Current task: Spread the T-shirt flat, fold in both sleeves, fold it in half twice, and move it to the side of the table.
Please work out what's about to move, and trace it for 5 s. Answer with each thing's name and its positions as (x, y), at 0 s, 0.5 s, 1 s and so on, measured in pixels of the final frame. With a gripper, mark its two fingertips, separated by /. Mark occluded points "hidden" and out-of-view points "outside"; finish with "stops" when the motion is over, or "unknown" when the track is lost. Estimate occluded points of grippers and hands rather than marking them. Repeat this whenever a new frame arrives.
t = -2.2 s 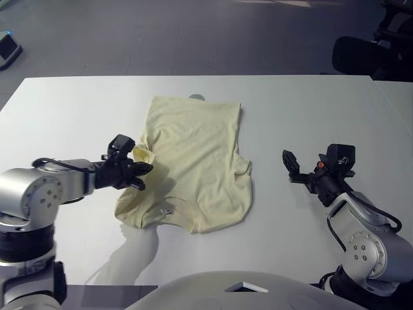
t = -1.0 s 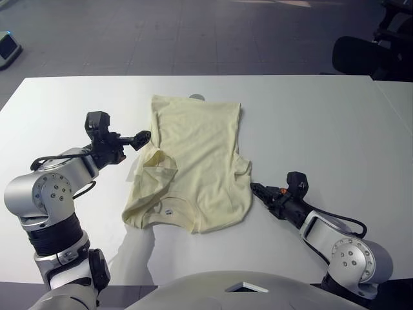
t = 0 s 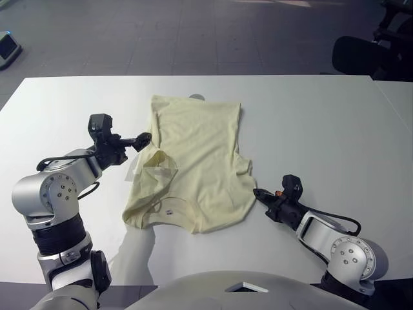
pale yellow T-shirt: (192, 165) (206, 167) (203, 167) (200, 166) (199, 166) (199, 167) (199, 169) (199, 168) (204, 177) (211, 191) (212, 192)
left gripper: (108, 132)/(151, 134) (88, 125)/(136, 127) (95, 126)/(142, 129) (102, 126)/(148, 131) (123, 147)/(153, 161) (152, 182)/(159, 209) (168, 209)/(165, 229) (169, 218)/(166, 226) (173, 229)/(170, 235) (177, 235)/(176, 242) (177, 214)/(177, 222)
right gripper: (253, 191)/(255, 189) (275, 176)/(277, 174) (254, 167)/(256, 165) (233, 158)/(235, 155) (232, 174)/(235, 161) (246, 206)/(247, 176) (245, 222)/(241, 192) (245, 216)/(239, 202) (253, 220)/(248, 214) (263, 232)/(260, 225) (264, 216)/(265, 207)

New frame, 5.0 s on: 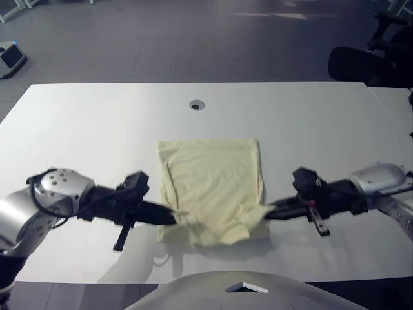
pale yellow T-shirt: (212, 192) (212, 180) (212, 168) (213, 162) (213, 156) (213, 157) (215, 156) (215, 157) (216, 159) (217, 165) (217, 169)
left gripper: (177, 214)/(177, 222) (180, 174)/(180, 179) (184, 134)/(184, 136) (180, 124)/(182, 127) (176, 114)/(180, 118) (177, 109)/(192, 125) (174, 125)/(189, 155) (177, 135)/(189, 168) (181, 124)/(190, 160) (180, 86)/(191, 126) (182, 79)/(191, 118)
right gripper: (264, 216)/(265, 207) (254, 177)/(255, 170) (245, 137)/(246, 133) (248, 129)/(251, 125) (252, 120)/(256, 117) (236, 109)/(249, 95) (234, 133)/(249, 110) (240, 136)/(252, 114) (243, 136)/(253, 114) (239, 146)/(250, 113) (239, 161)/(249, 122)

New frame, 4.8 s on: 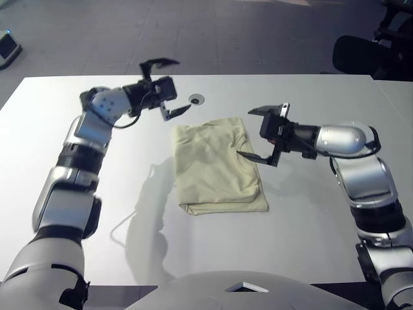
pale yellow T-shirt: (217, 169) (217, 169) (217, 169) (217, 169) (216, 171) (216, 174) (216, 202) (223, 190) (224, 183) (221, 179) (221, 178)
left gripper: (180, 63)/(192, 105) (184, 104)/(191, 138) (188, 144)/(190, 171) (192, 185)/(190, 204) (193, 196)/(190, 208) (193, 206)/(191, 213) (183, 243)/(181, 249) (184, 192)/(185, 199) (188, 161)/(191, 168) (188, 125)/(193, 134) (196, 129)/(204, 148)
right gripper: (236, 152)/(248, 112) (244, 176)/(252, 137) (253, 200)/(256, 162) (261, 224)/(259, 187) (258, 216)/(255, 194) (255, 208)/(251, 201) (260, 243)/(258, 238) (258, 195)/(261, 187) (256, 172)/(261, 164) (248, 146)/(254, 136) (234, 153)/(242, 136)

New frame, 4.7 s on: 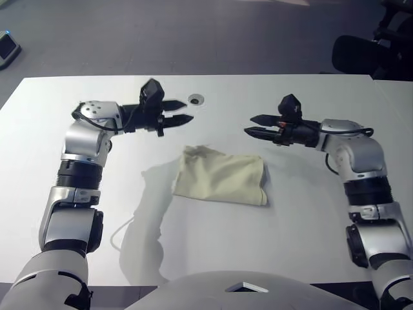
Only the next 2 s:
pale yellow T-shirt: (221, 177) (221, 178) (220, 178) (221, 178) (270, 157)
left gripper: (187, 105)/(194, 118) (202, 145)/(211, 169) (203, 139)/(214, 163) (168, 59)/(192, 75) (154, 30)/(186, 46)
right gripper: (244, 130)/(250, 119) (227, 169)/(236, 147) (219, 170)/(230, 145) (208, 192)/(214, 164) (252, 161)/(271, 143)

